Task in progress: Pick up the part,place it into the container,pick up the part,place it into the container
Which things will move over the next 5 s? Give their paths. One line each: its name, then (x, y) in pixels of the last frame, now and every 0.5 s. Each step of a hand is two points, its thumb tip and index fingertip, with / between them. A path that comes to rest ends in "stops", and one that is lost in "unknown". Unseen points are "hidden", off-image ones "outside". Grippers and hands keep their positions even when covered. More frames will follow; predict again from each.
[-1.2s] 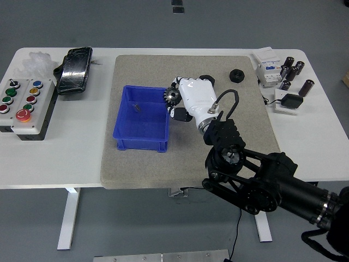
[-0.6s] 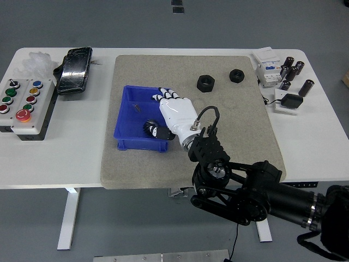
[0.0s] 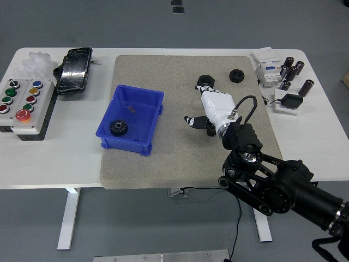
small black gear: (212, 130) (212, 130) (213, 127) (188, 111) (156, 109) (144, 113) (146, 111) (151, 108) stops
white and black robot hand: (185, 118)/(196, 87) (199, 131)/(207, 112) (206, 130)/(210, 118) (184, 115)/(186, 105) (151, 114)/(152, 104) (141, 115)/(138, 105) (166, 107)/(170, 93) (206, 97)/(225, 76) (284, 80)/(300, 74) (328, 85)/(336, 74) (342, 89)/(346, 70)

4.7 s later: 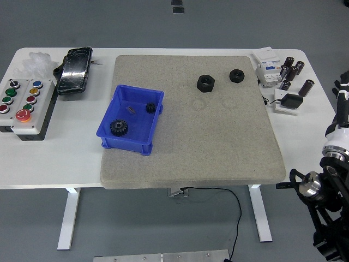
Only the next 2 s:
white and black robot hand: (342, 91)/(347, 73) (341, 88)/(345, 68) (338, 88)/(342, 67) (347, 83)/(347, 62) (341, 79)/(343, 55)

